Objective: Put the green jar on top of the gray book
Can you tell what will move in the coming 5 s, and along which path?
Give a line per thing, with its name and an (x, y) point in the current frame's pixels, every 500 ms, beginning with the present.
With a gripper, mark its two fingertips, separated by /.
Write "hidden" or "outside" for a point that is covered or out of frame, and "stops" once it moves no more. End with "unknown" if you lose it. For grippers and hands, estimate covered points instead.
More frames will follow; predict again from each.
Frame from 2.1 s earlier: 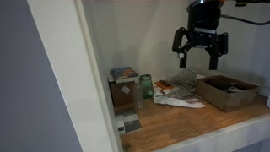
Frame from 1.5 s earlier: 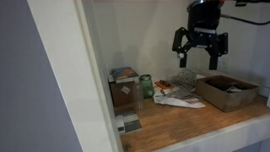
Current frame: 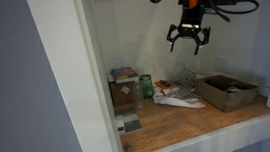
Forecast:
gripper: (195, 55)/(173, 52) (173, 56)/(156, 54) (163, 60)/(150, 58) (159, 65)/(147, 63) (158, 65)/(146, 62) (156, 70)/(145, 67) (155, 76)/(144, 73) (155, 81)/(145, 77) (152, 82)/(148, 80) (152, 81)/(150, 80) (153, 79)/(152, 78)

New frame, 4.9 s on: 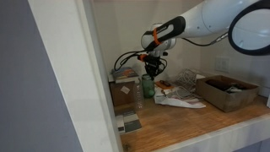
green glass jar: (148, 86) (147, 79) (148, 75) (151, 78) (155, 82) (163, 86) (171, 90) (166, 90) (155, 88) (148, 88) (144, 90)
gripper: (153, 80)/(151, 80) (153, 72)/(151, 72) (152, 67)/(150, 67) (156, 70)/(154, 70) (159, 73)/(157, 73) (166, 77)/(164, 76) (180, 82)/(178, 81) (179, 83)/(177, 82) (163, 79)/(161, 79) (152, 77)/(150, 77) (152, 78)/(149, 78)

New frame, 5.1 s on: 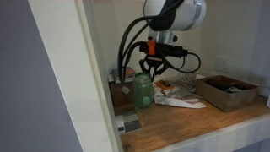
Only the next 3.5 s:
green glass jar: (143, 90) (139, 96) (135, 101) (132, 104) (131, 105) (131, 107) stops
gripper: (152, 81)/(149, 81) (148, 90)/(145, 89) (143, 92)/(141, 92) (140, 94)/(137, 94) (138, 96)/(136, 96) (138, 97)/(135, 97) (140, 89)/(129, 88) (157, 79)/(139, 81)

